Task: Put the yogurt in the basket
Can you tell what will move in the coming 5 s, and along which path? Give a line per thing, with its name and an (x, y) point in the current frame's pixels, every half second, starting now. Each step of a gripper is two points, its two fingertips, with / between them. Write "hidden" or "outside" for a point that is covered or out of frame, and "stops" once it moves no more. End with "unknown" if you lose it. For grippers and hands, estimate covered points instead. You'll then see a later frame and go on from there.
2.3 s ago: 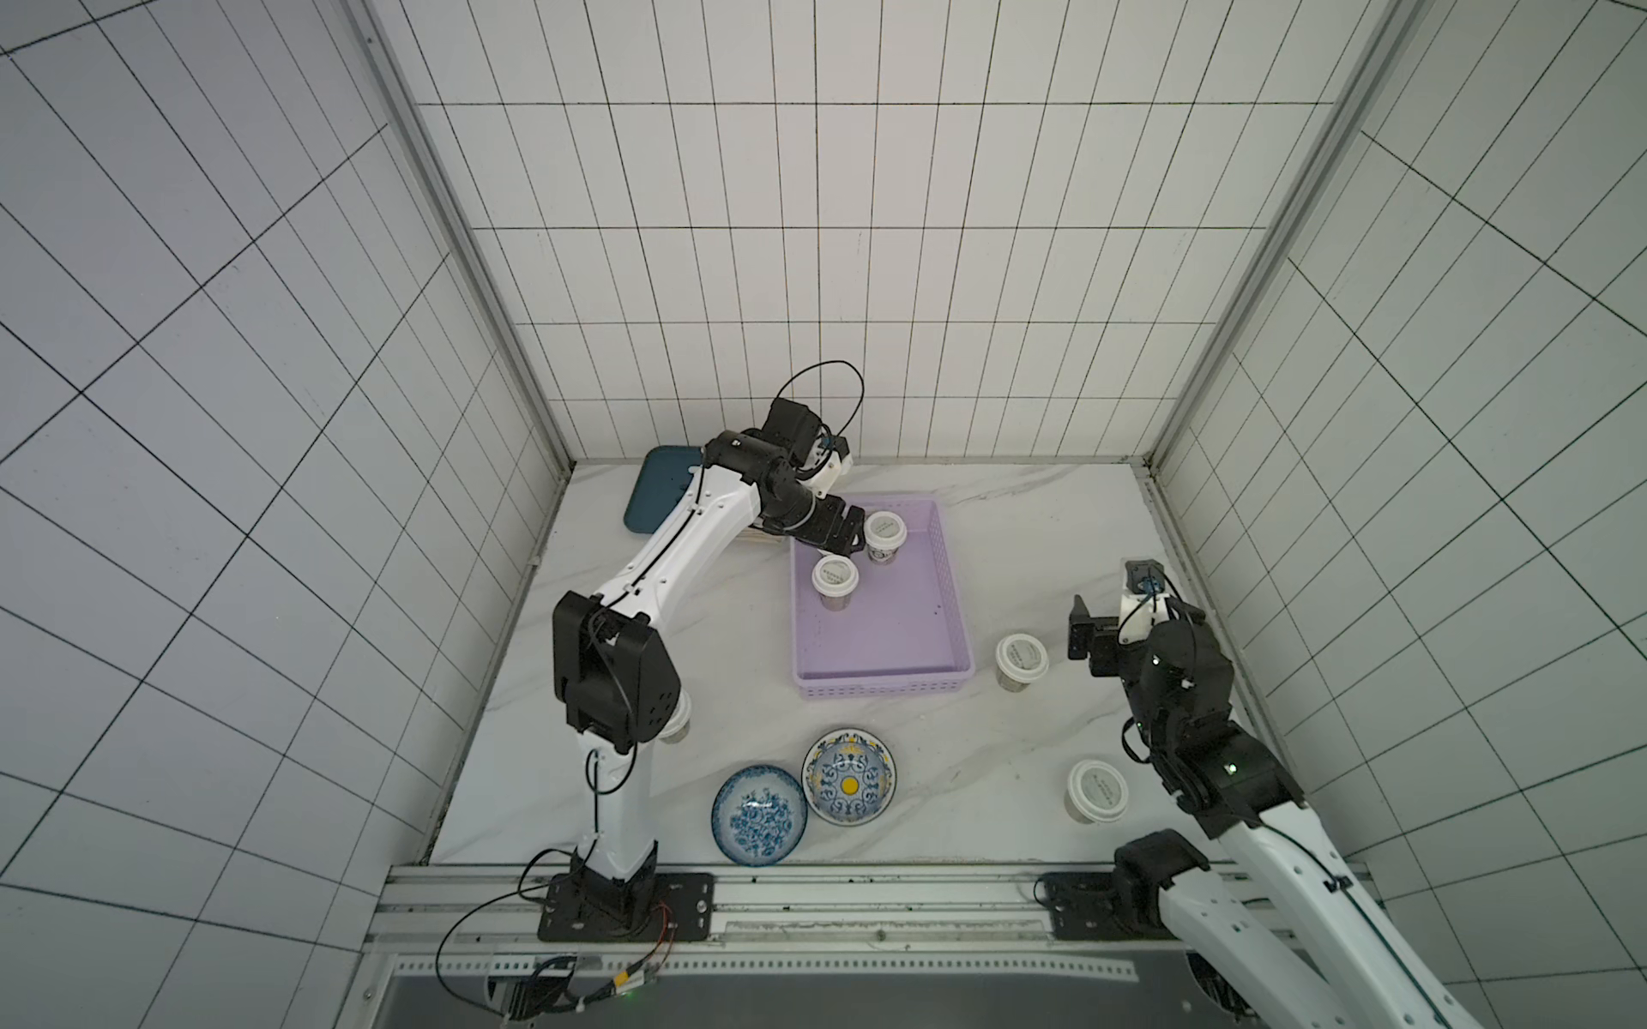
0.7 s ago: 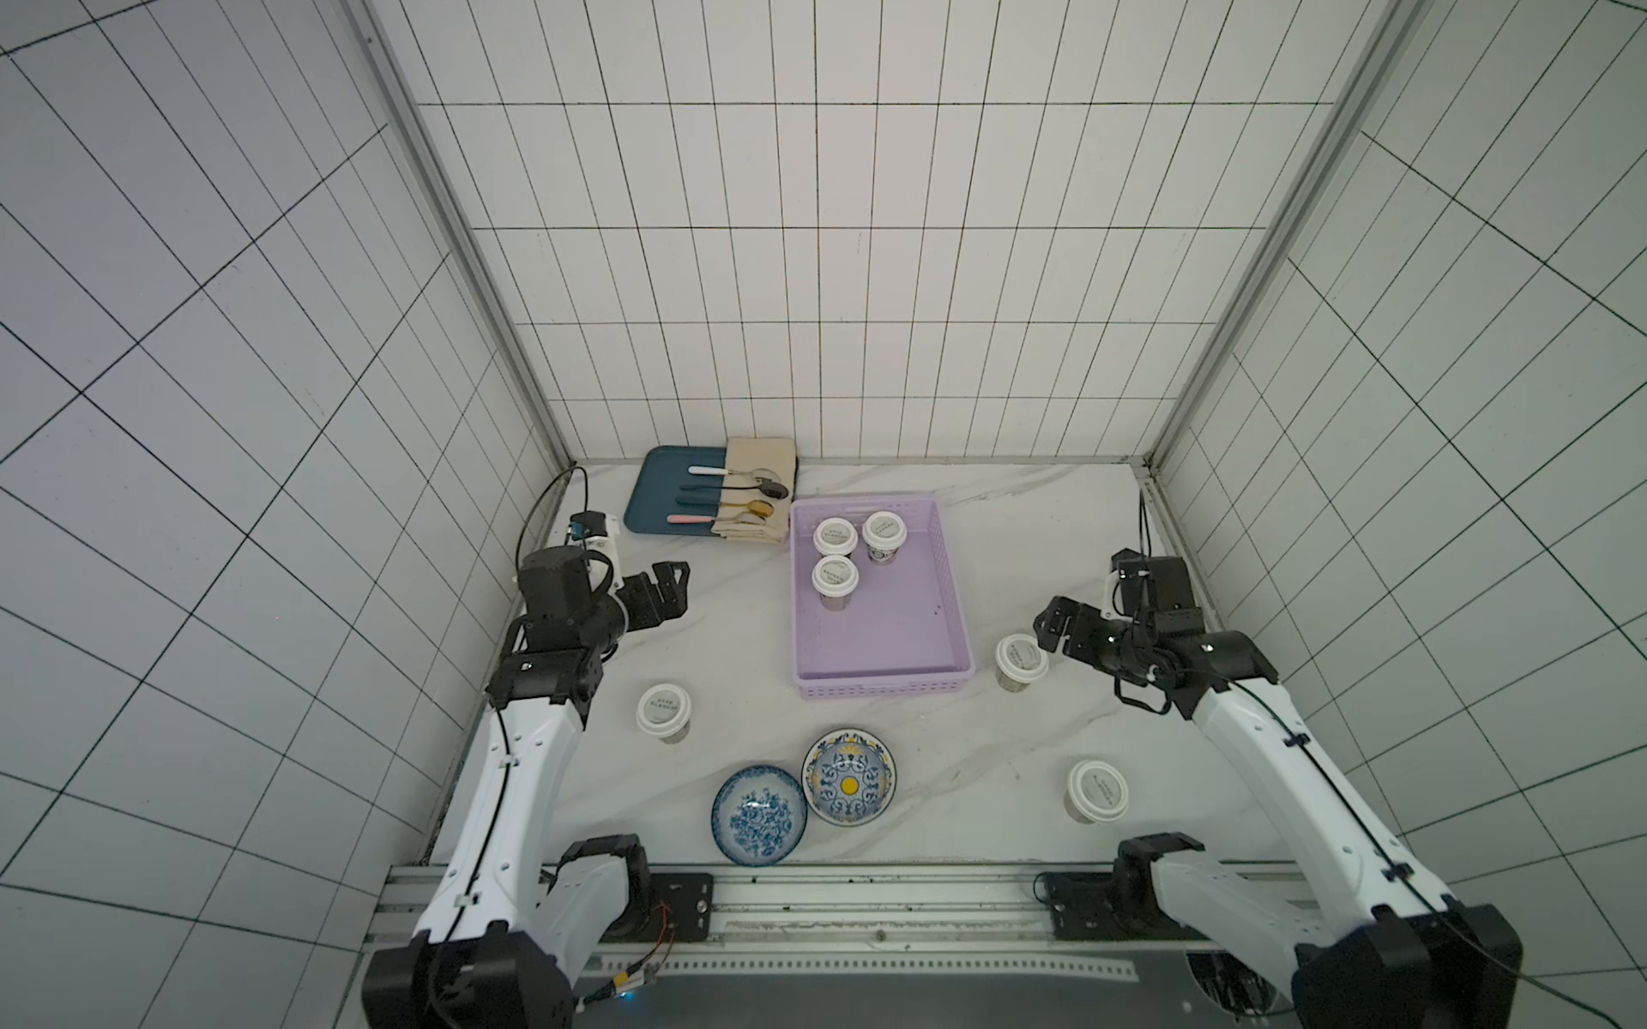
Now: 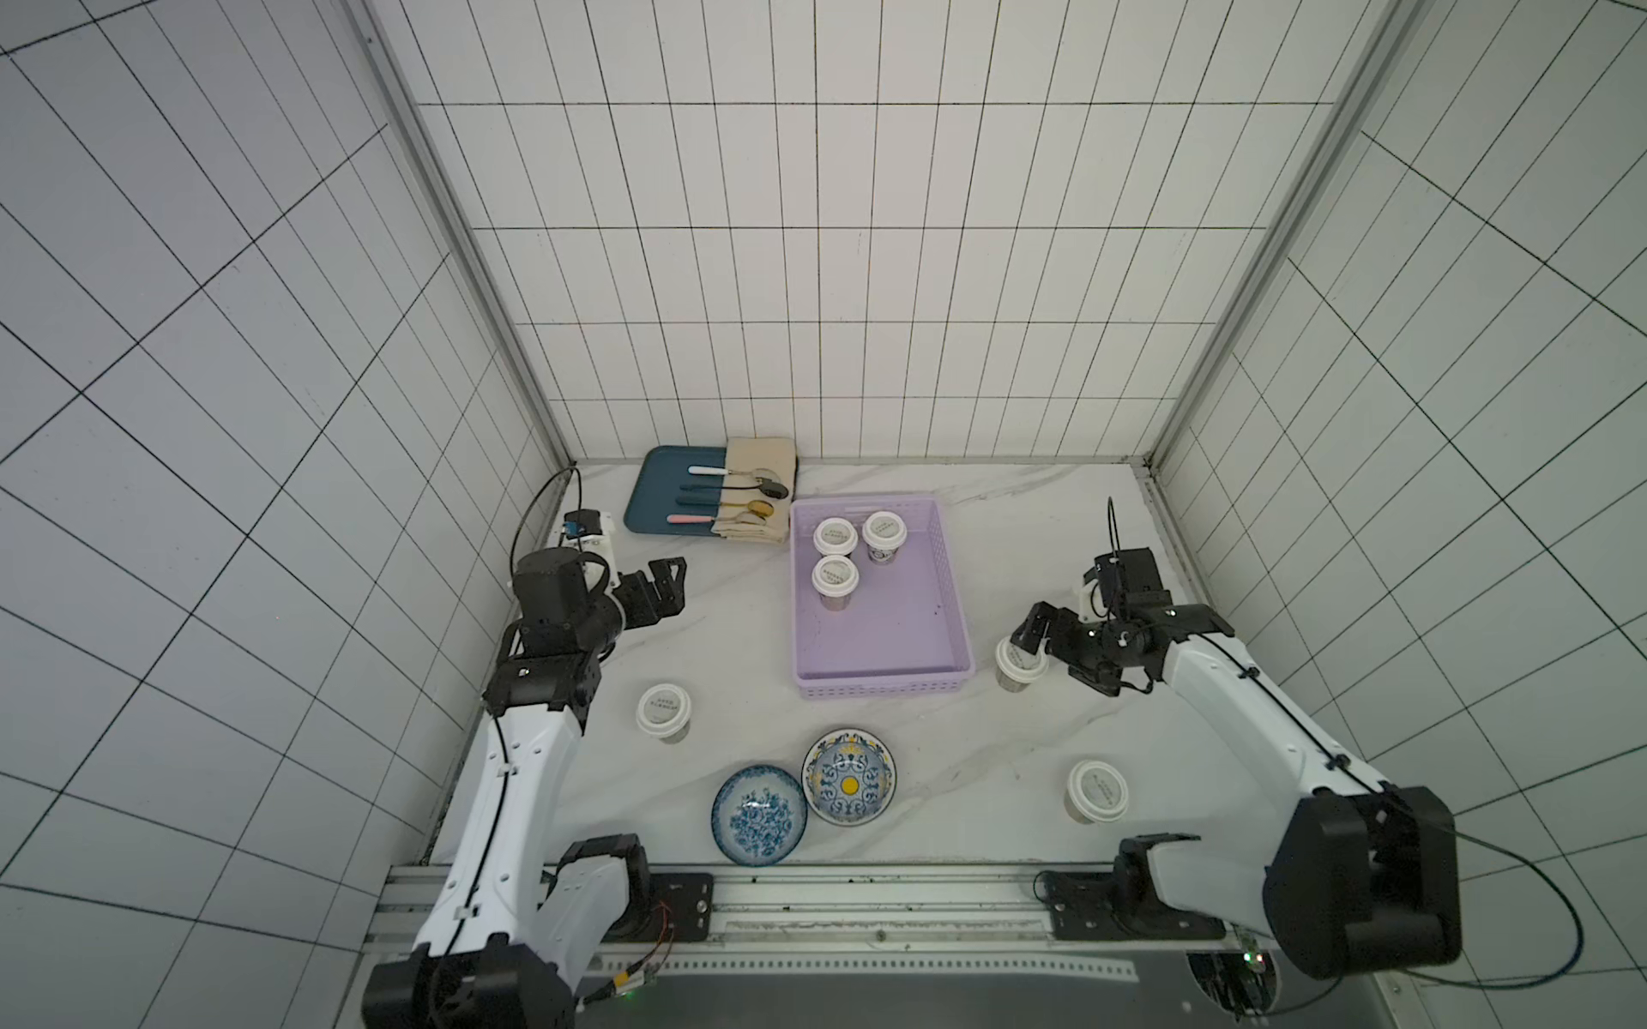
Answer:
white yogurt cup: (1019, 664) (1019, 664) (1019, 664) (1019, 664) (1016, 644) (1012, 621) (963, 587) (917, 573) (900, 572) (889, 575) (886, 576)
robot's right gripper: (1013, 638)/(1067, 668) (1001, 641)/(1050, 671) (999, 644)/(1041, 670) (1001, 645)/(1039, 669) (1006, 650)/(1044, 673) (998, 605)/(1037, 627) (938, 554)/(977, 570) (894, 558)/(932, 572) (876, 557)/(913, 572) stops

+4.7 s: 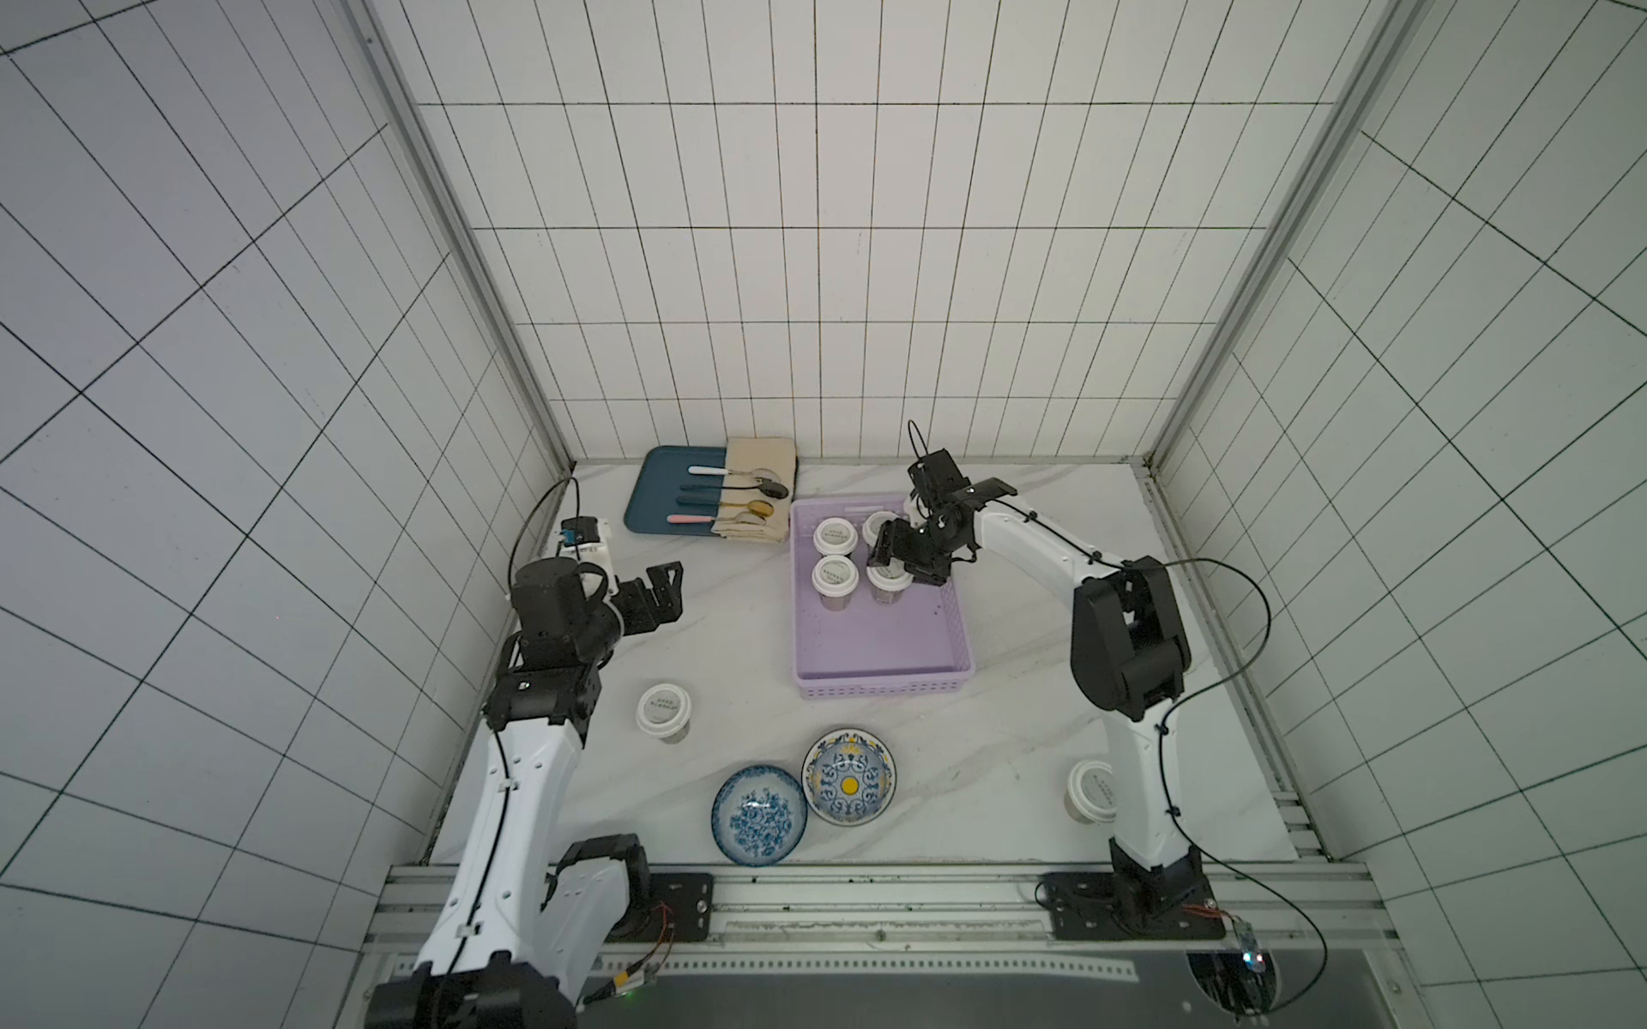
robot's left gripper: (617, 578)/(678, 566) (616, 577)/(677, 565) (616, 576)/(677, 565) (616, 576)/(677, 565) (615, 577)/(676, 565) (614, 578)/(675, 566) (614, 580)/(674, 568) (619, 580)/(682, 577) (657, 612)/(713, 636) (639, 664)/(691, 693) (623, 680)/(674, 707)
robot's right gripper: (869, 562)/(905, 576) (866, 563)/(904, 578) (858, 564)/(907, 583) (873, 553)/(925, 570) (925, 552)/(981, 569) (1004, 551)/(1066, 567) (1047, 584)/(1115, 593) (1068, 604)/(1143, 606) stops

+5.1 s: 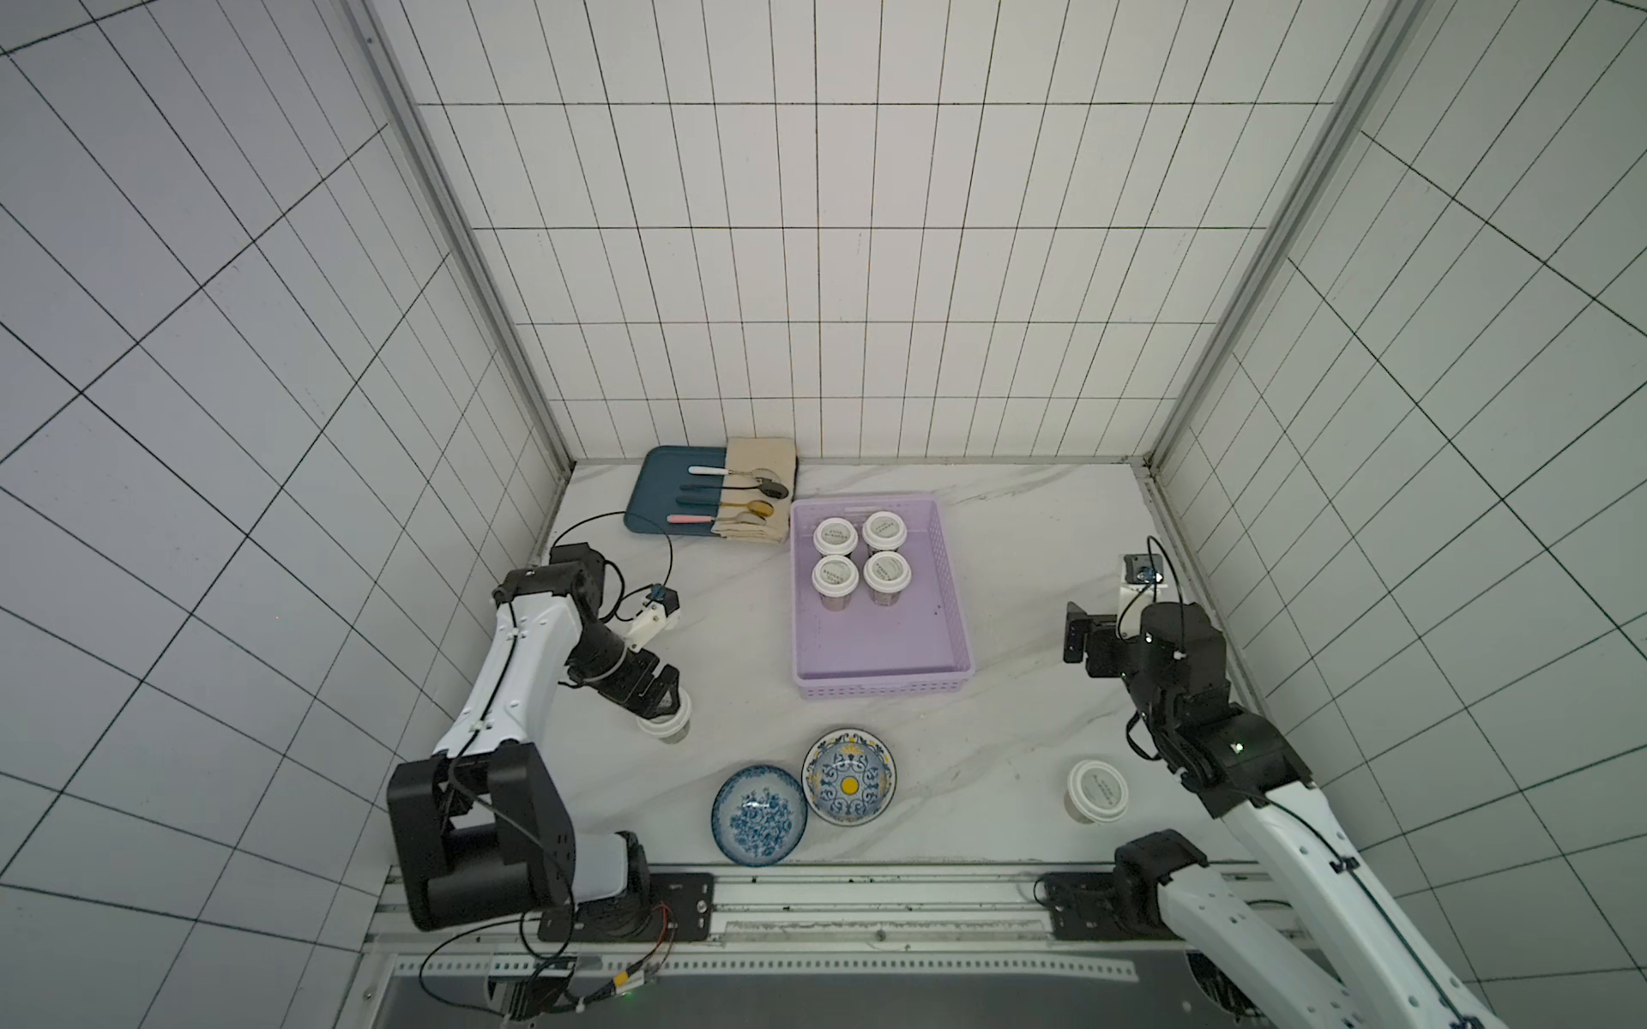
white yogurt cup: (664, 713) (664, 713) (664, 713) (664, 713) (664, 713) (663, 713) (660, 712) (661, 701) (677, 668) (751, 615) (818, 607)
robot's left gripper: (626, 685)/(675, 710) (632, 696)/(678, 715) (643, 705)/(686, 722) (645, 708)/(684, 723) (646, 711)/(682, 724) (648, 704)/(681, 716) (645, 702)/(682, 715) (648, 705)/(679, 715) (664, 671)/(694, 682) (741, 599)/(768, 617) (817, 595)/(843, 615)

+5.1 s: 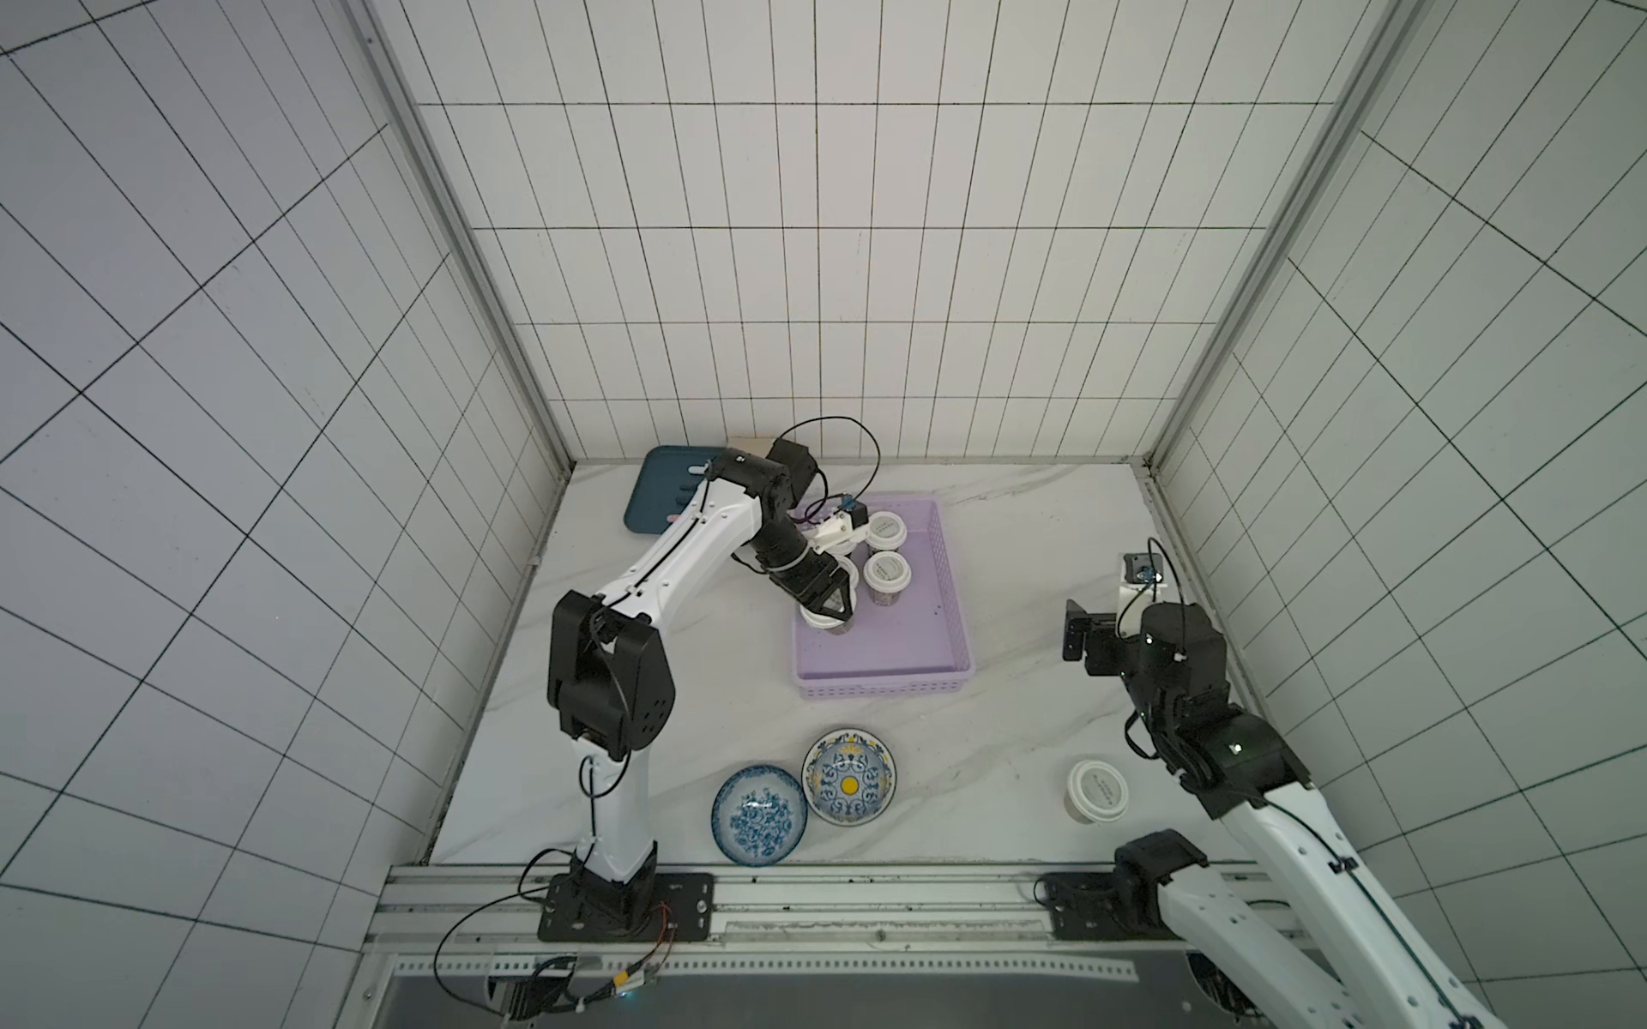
robot's left gripper: (822, 598)/(848, 618) (829, 611)/(857, 629) (828, 613)/(858, 630) (826, 616)/(860, 636) (820, 593)/(862, 620) (797, 570)/(846, 599) (746, 572)/(802, 588) (681, 567)/(737, 562) (651, 564)/(705, 554) stops
robot's right gripper: (1070, 604)/(1148, 602) (1070, 605)/(1148, 603) (1068, 605)/(1146, 603) (1068, 605)/(1146, 603) (1068, 605)/(1146, 604) (1088, 615)/(1163, 633) (1074, 684)/(1140, 725) (1081, 733)/(1152, 781) (1057, 761)/(1129, 802) (1048, 763)/(1121, 799) (1046, 768)/(1116, 797)

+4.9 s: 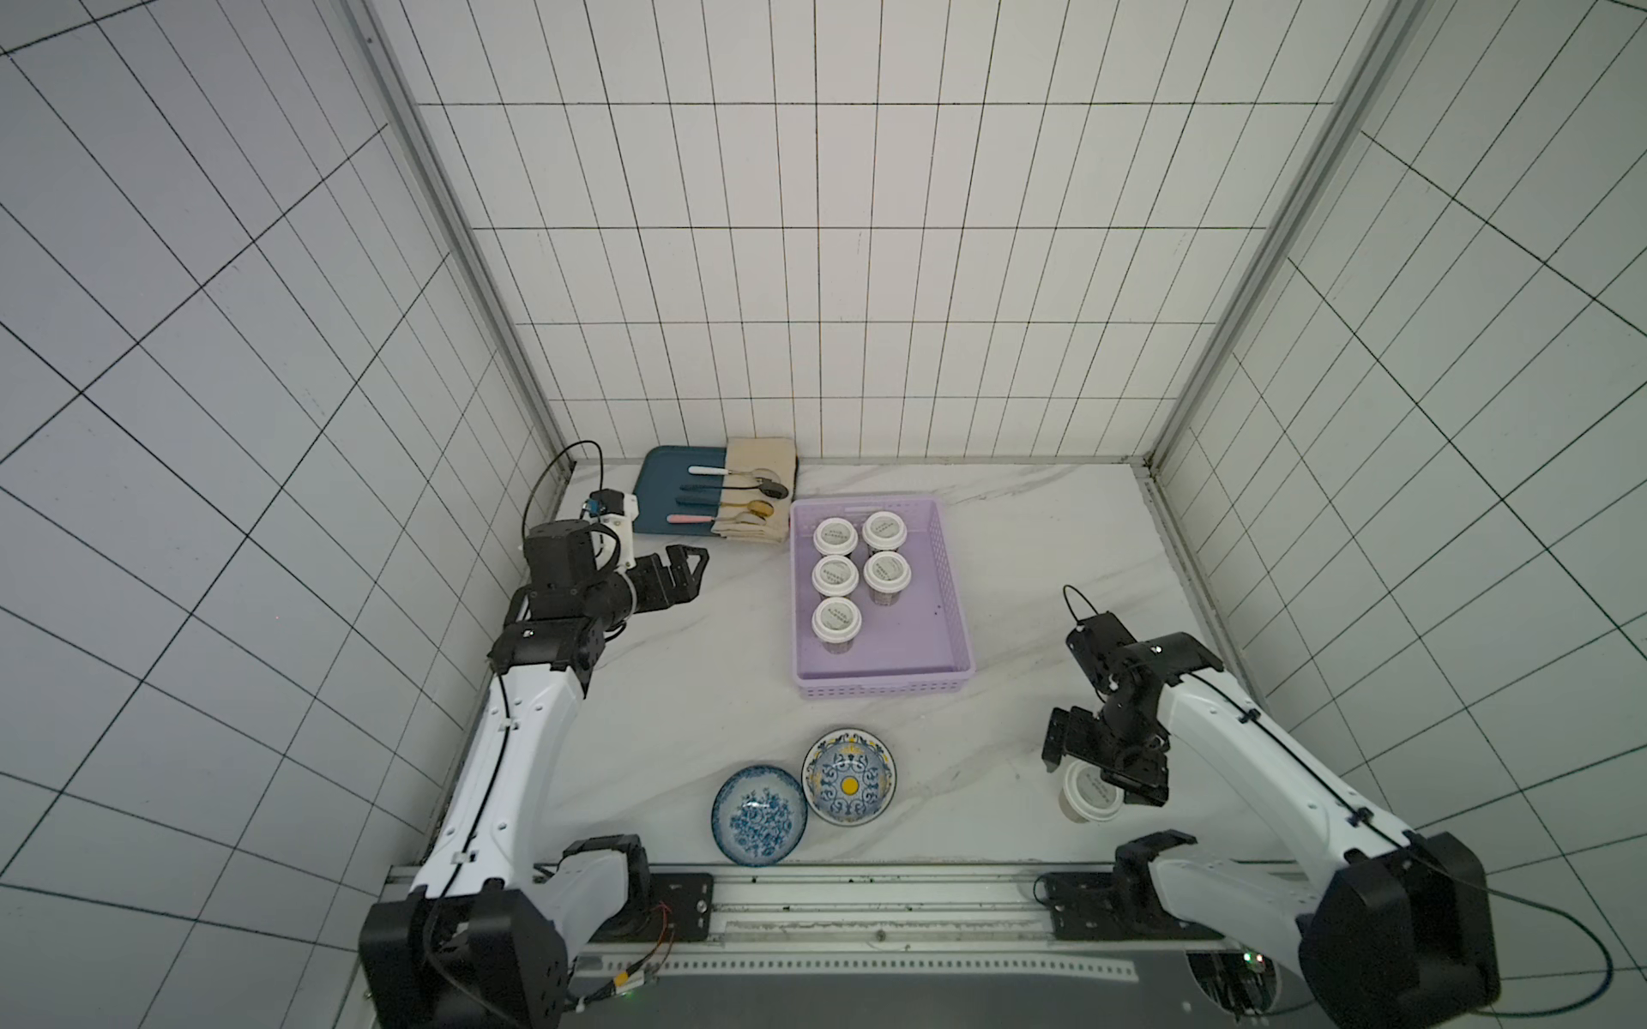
white yogurt cup: (1089, 792) (1067, 793) (1066, 794) (1062, 794) (1052, 791) (1048, 770) (1043, 719) (1010, 655) (949, 613) (922, 618) (895, 623)
robot's right gripper: (1048, 769)/(1120, 799) (1032, 758)/(1104, 786) (1025, 774)/(1100, 797) (1023, 789)/(1095, 805) (1020, 797)/(1081, 806) (1017, 783)/(1076, 790) (1011, 726)/(1072, 727) (982, 660)/(1041, 657) (916, 616)/(969, 611) (881, 622)/(931, 616) (870, 631)/(918, 625)

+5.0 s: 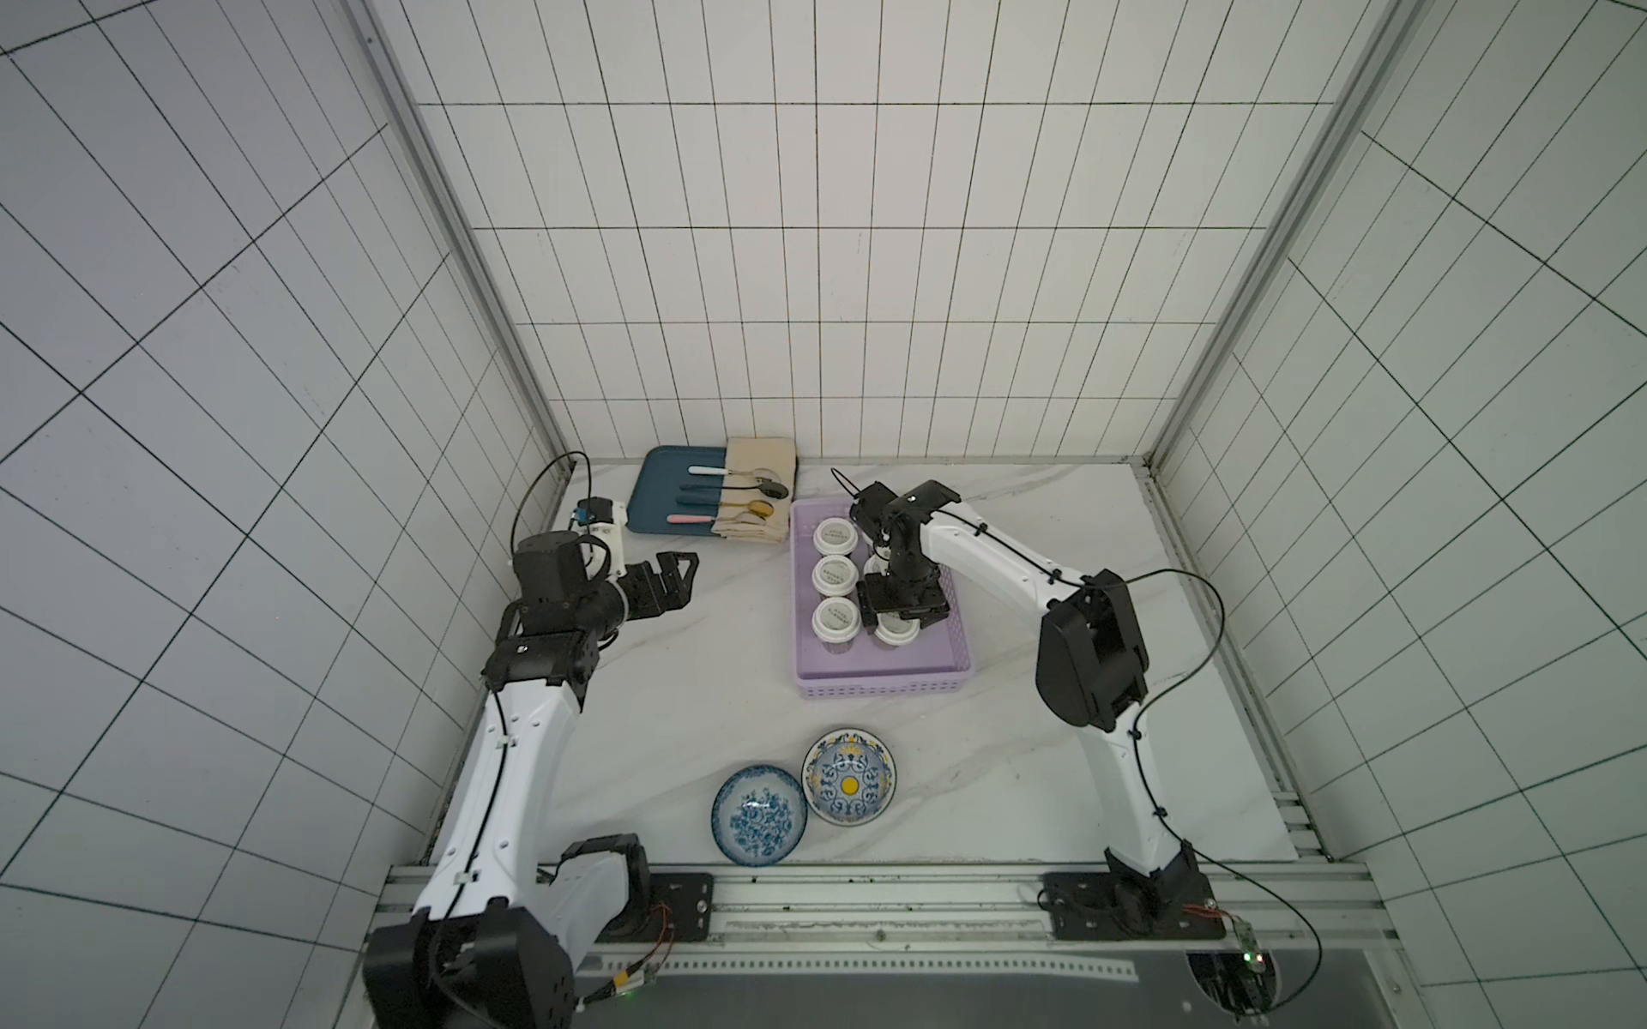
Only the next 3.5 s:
robot's right gripper: (870, 631)/(918, 625) (860, 618)/(914, 612) (876, 582)/(939, 576) (974, 551)/(1044, 550) (1056, 557)/(1131, 557) (1097, 570)/(1171, 582) (1110, 589)/(1180, 609) (1109, 583)/(1179, 605)

